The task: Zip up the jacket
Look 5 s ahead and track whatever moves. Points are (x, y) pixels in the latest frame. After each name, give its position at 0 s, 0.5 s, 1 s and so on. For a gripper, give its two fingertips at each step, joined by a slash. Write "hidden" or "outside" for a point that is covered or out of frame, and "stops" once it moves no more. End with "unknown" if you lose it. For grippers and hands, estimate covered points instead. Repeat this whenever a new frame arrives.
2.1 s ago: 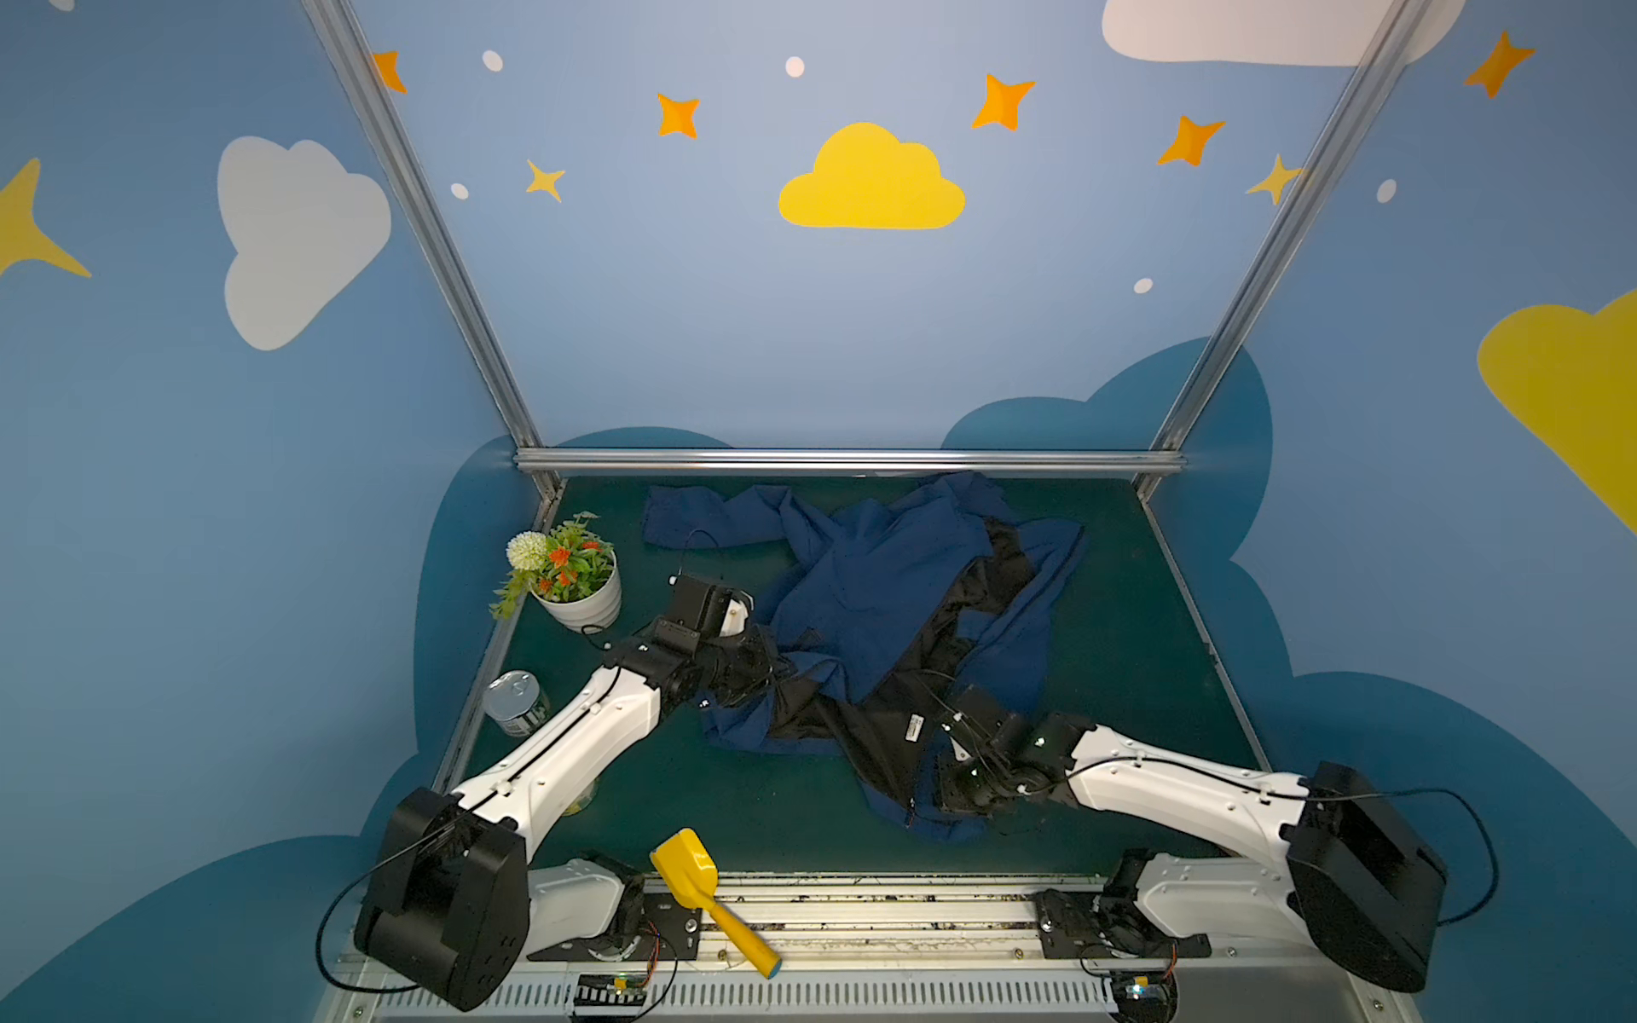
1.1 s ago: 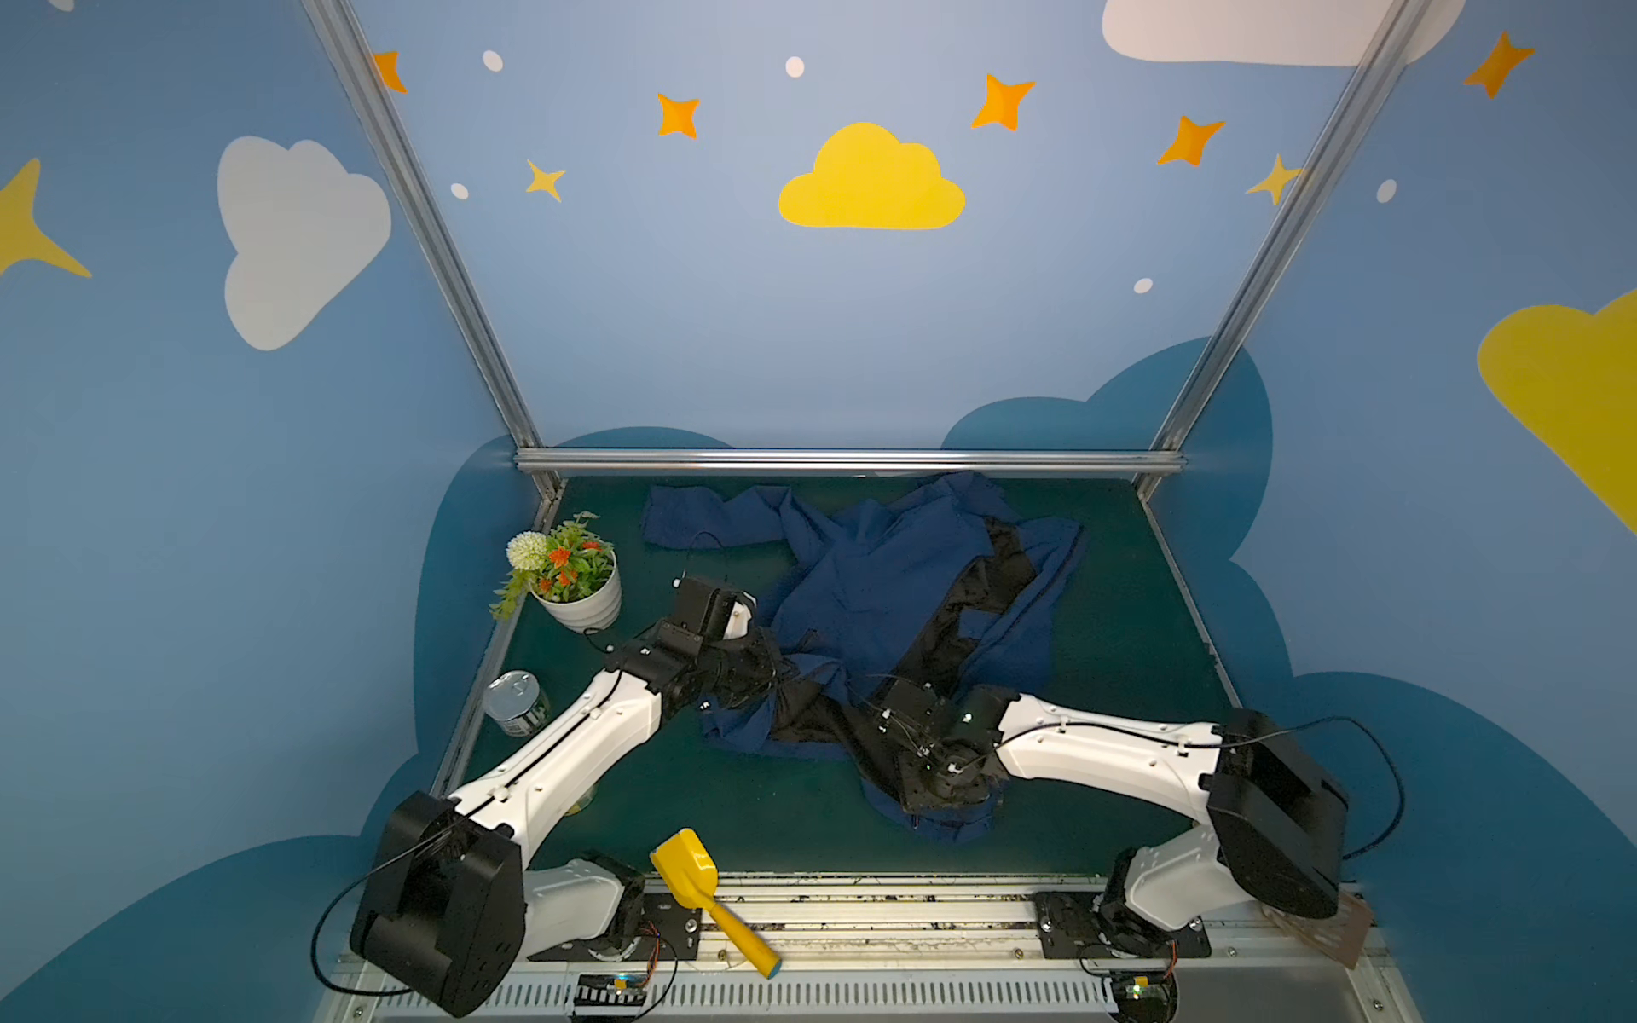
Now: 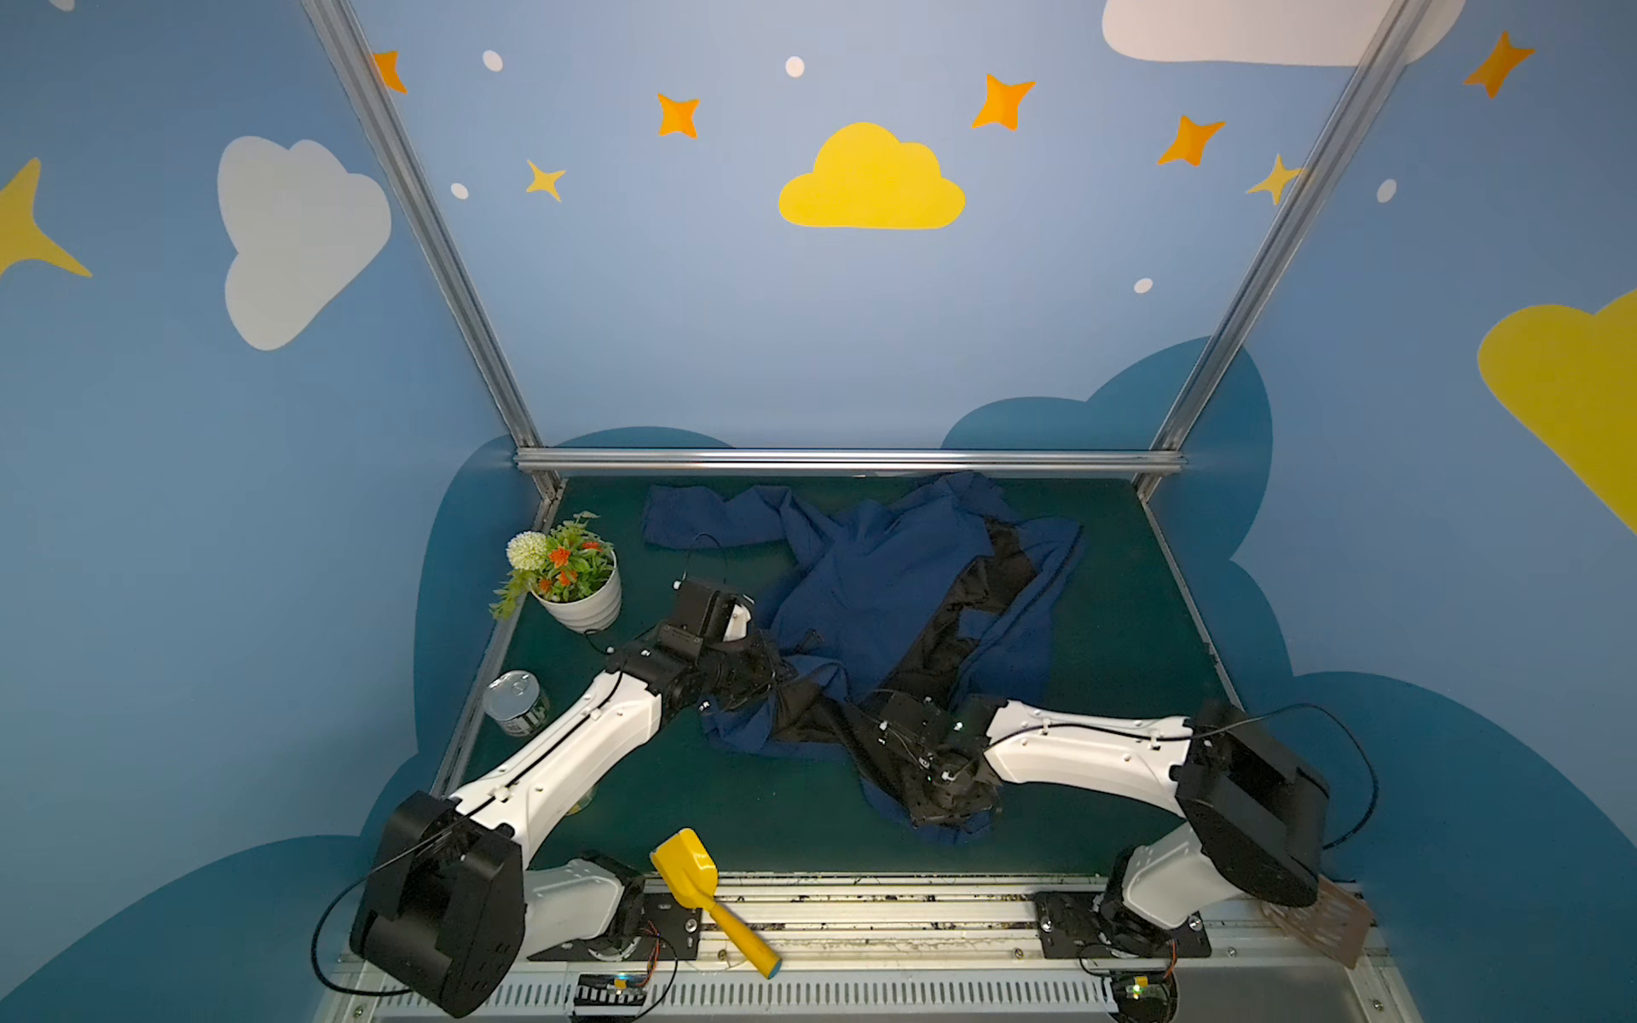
navy blue jacket: (888, 629) (888, 629) (885, 627) (888, 619) (882, 613) (878, 607) stops
left gripper: (780, 670)/(773, 680) (783, 670)/(778, 680) (849, 657)/(848, 665) (913, 657)/(916, 665) (906, 616)/(910, 623) (904, 582)/(908, 588) (911, 570)/(916, 575) stops
right gripper: (921, 806)/(944, 816) (926, 808)/(939, 813) (937, 748)/(937, 756) (934, 698)/(931, 706) (933, 670)/(929, 677) (923, 640)/(918, 646) (916, 624)/(911, 629) stops

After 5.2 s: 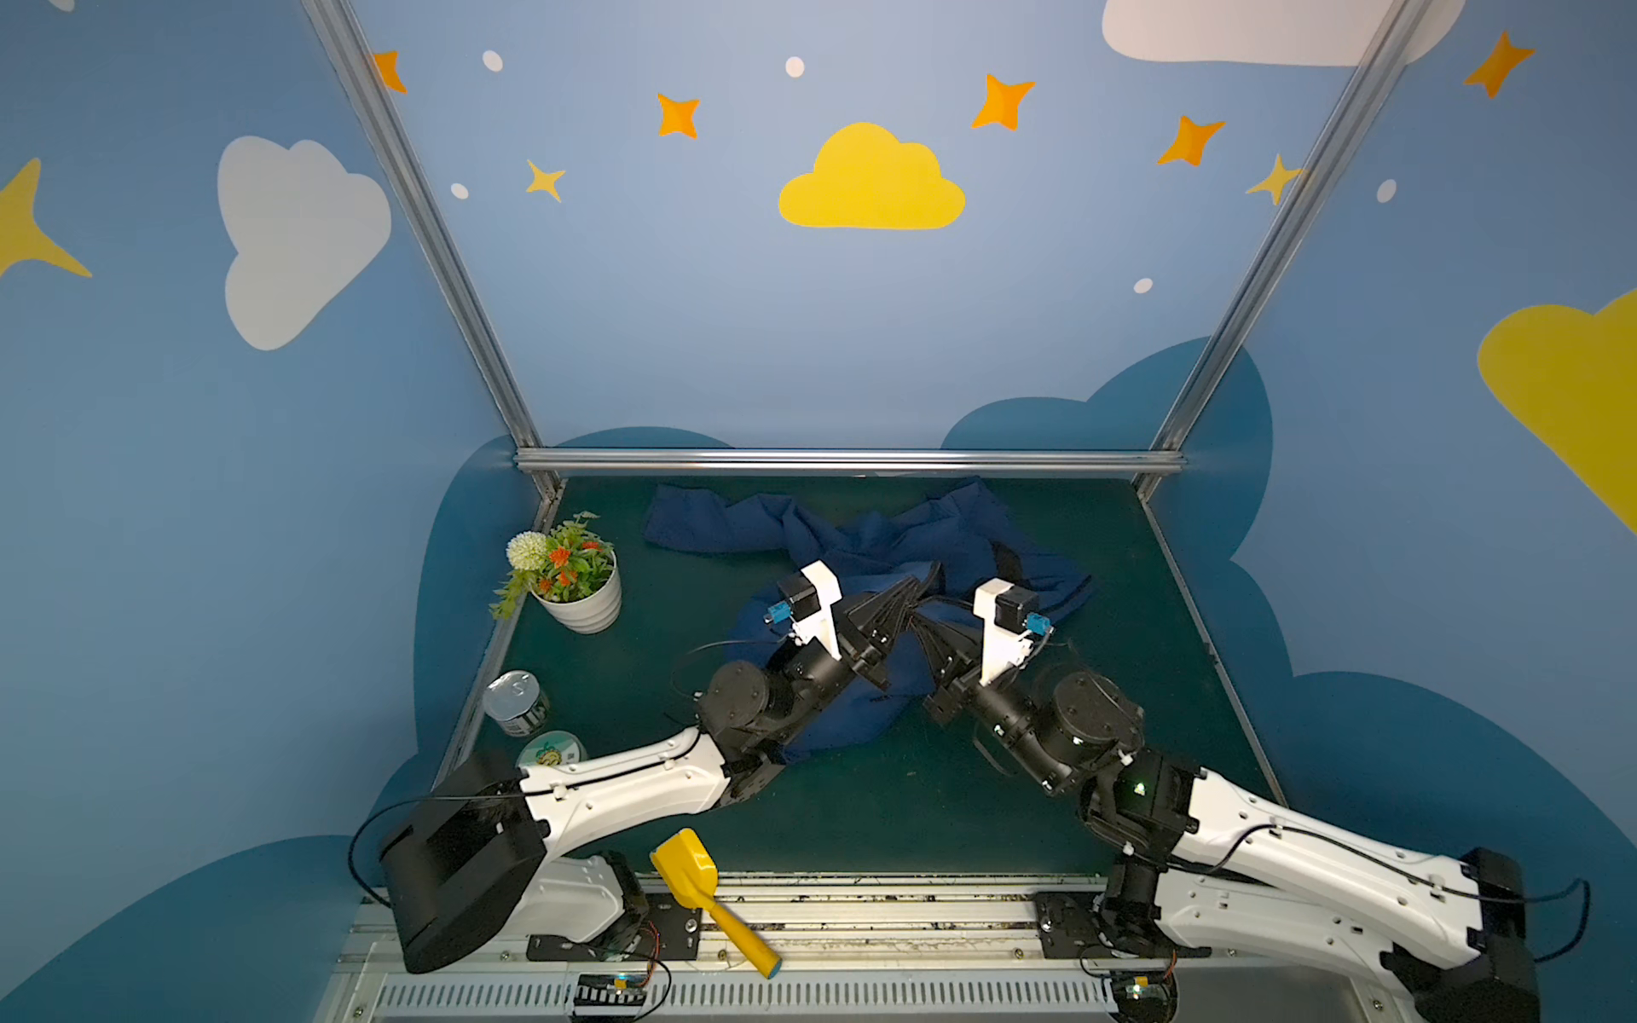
navy blue jacket: (870, 598) (870, 598) (870, 598) (870, 598) (870, 598) (870, 598) (870, 598) (870, 603) (871, 621) (872, 634) (871, 638)
left gripper: (921, 575)/(926, 581) (919, 575)/(924, 581) (919, 575)/(925, 581) (921, 575)/(926, 581) (918, 577)/(924, 582) (916, 579)/(921, 584) (916, 582)/(921, 587) (916, 592)/(921, 597) (895, 598)/(897, 605) (873, 591)/(873, 599) (856, 574)/(856, 582)

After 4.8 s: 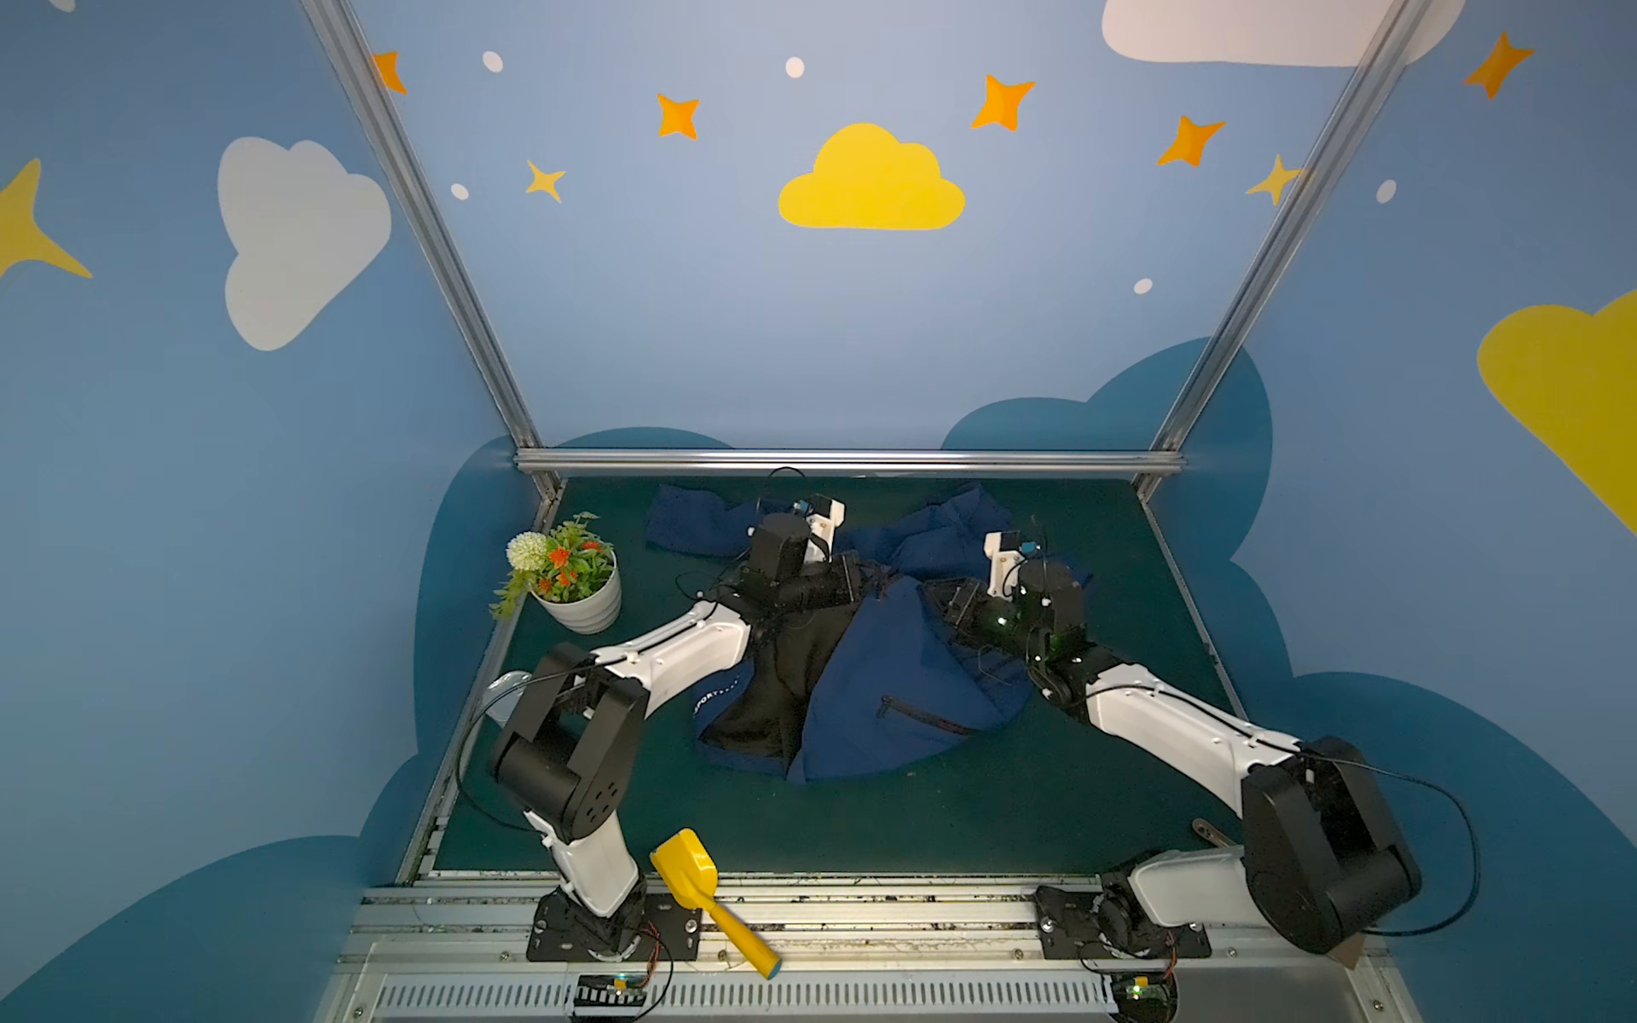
left gripper: (862, 581)/(862, 588) (849, 568)/(849, 575) (838, 568)/(838, 576) (827, 578)/(827, 586) stops
right gripper: (931, 591)/(929, 604) (933, 581)/(935, 605) (881, 574)/(886, 600) (848, 613)/(856, 636) (855, 615)/(857, 636) (818, 598)/(808, 614) stops

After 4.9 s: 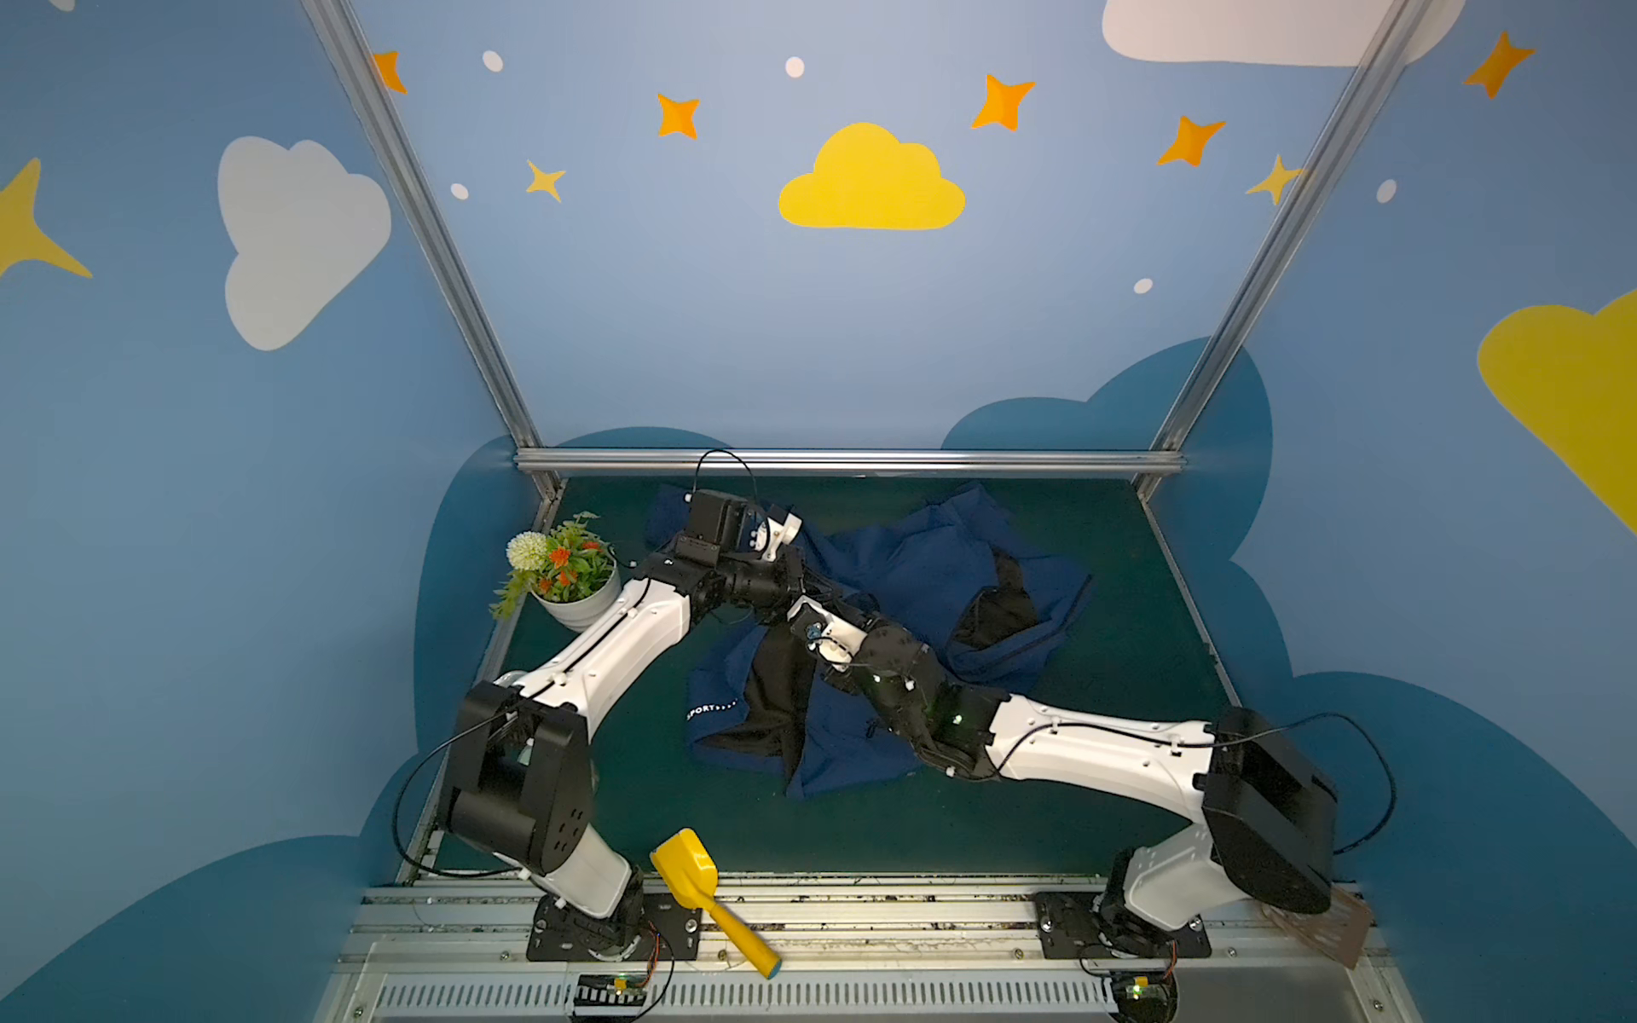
navy blue jacket: (867, 634) (867, 634) (867, 634) (867, 637) (867, 637) (867, 637) (851, 618) (832, 596) (823, 544) (846, 575) (870, 606)
left gripper: (818, 588)/(818, 596) (818, 588)/(818, 596) (816, 588)/(816, 596) (816, 595)/(816, 603) (814, 600)/(814, 608) (811, 599)/(811, 606) (777, 552)/(777, 560) (737, 498)/(737, 507) (723, 428)/(723, 438) (707, 518)/(706, 528) (692, 607)/(690, 617)
right gripper: (816, 596)/(811, 604) (816, 596)/(811, 604) (821, 598)/(816, 606) (844, 607)/(839, 615) (847, 613)/(842, 621) (849, 611)/(844, 619) (892, 582)/(889, 590) (942, 549)/(941, 557) (1014, 519)/(1014, 527) (1036, 588)/(1036, 597) (1058, 658)/(1058, 667)

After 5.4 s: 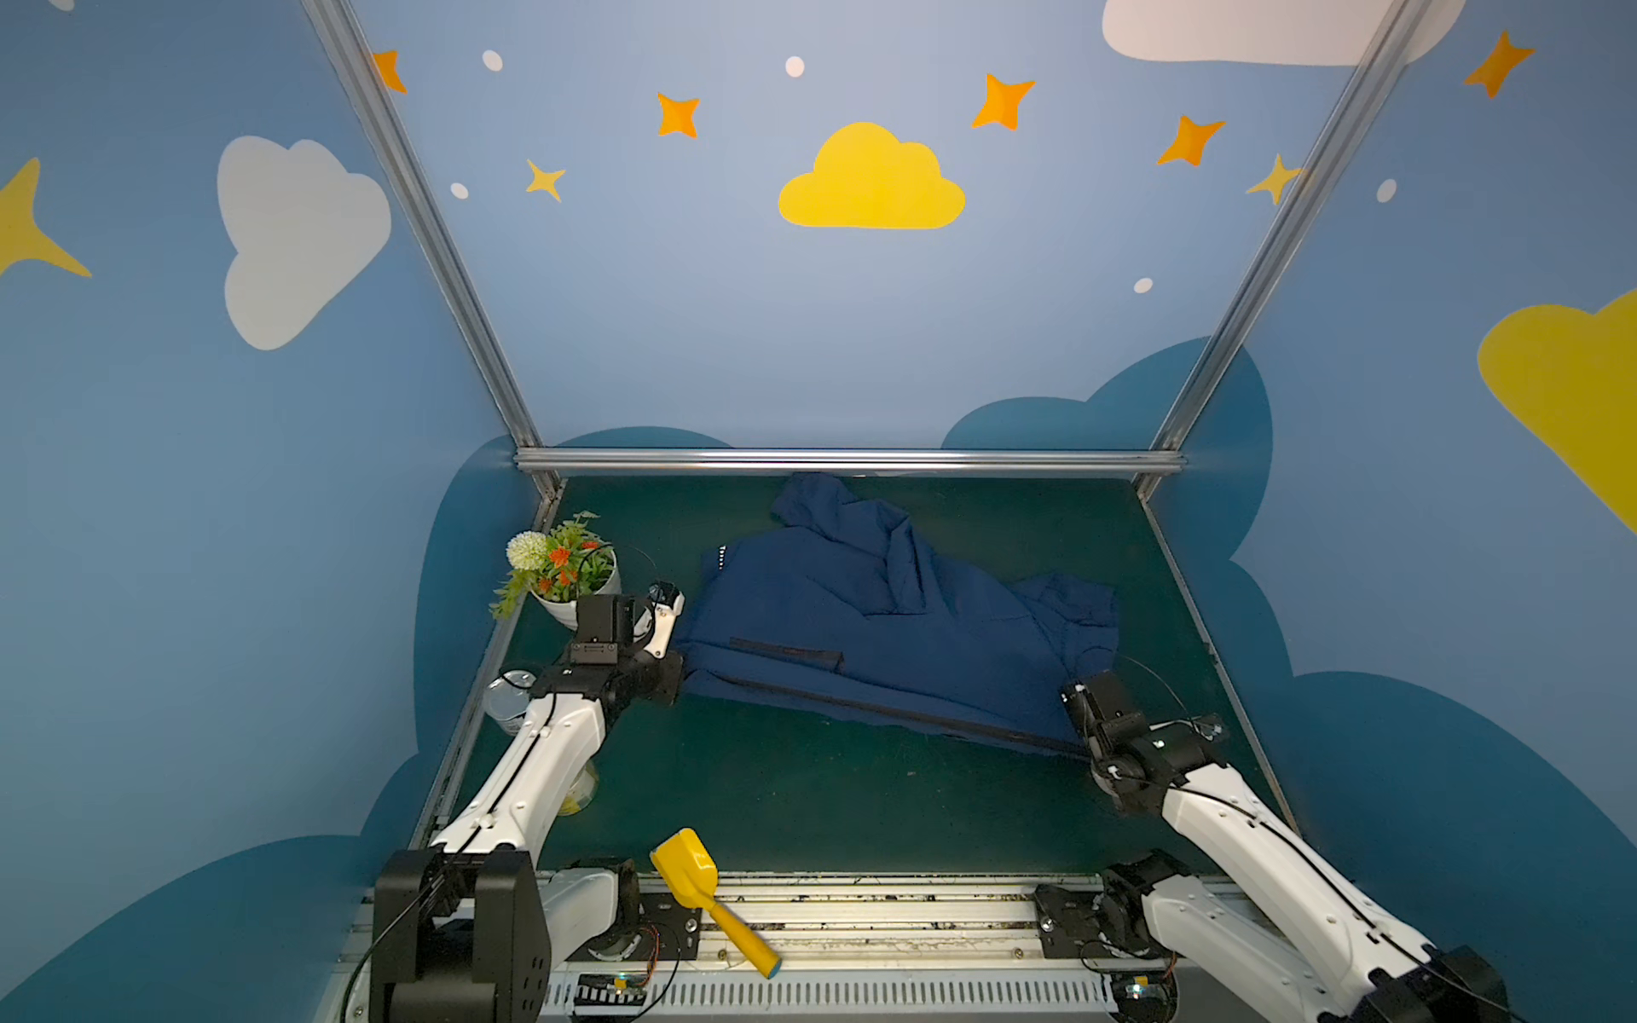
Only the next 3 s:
left gripper: (680, 673)/(678, 683) (674, 665)/(668, 691) (676, 631)/(671, 665) (680, 630)/(678, 666) (686, 652)/(686, 686) (692, 645)/(692, 678) (696, 634)/(696, 668)
right gripper: (1074, 708)/(1074, 719) (1074, 712)/(1078, 729) (1076, 693)/(1081, 722) (1051, 661)/(1052, 694) (1043, 644)/(1043, 677) (1042, 635)/(1044, 670) (1041, 629)/(1044, 665)

